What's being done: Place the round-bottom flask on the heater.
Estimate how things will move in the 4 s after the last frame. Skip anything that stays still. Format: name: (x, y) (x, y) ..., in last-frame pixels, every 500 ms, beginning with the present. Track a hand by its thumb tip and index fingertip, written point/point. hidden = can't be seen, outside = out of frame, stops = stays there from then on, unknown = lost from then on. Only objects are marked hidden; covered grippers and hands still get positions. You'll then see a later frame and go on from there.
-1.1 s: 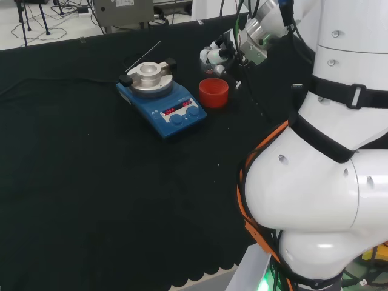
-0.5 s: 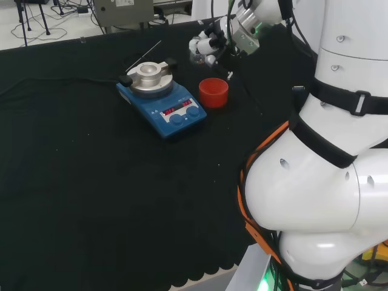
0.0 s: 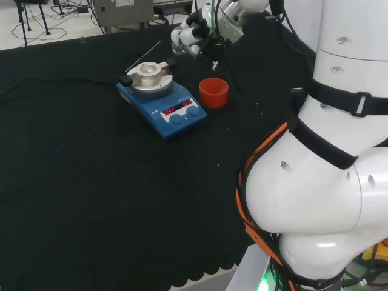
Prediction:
round-bottom glass flask: (179, 45) (169, 49) (159, 53) (150, 57) (150, 60) (149, 63) stops
white robot hand: (175, 37)/(178, 30) (164, 41)/(167, 34) (154, 45)/(157, 39) (145, 49)/(148, 42) (145, 52)/(148, 45) (144, 54)/(147, 48) (145, 55)/(148, 49) (145, 53)/(150, 47) (146, 52)/(152, 45)

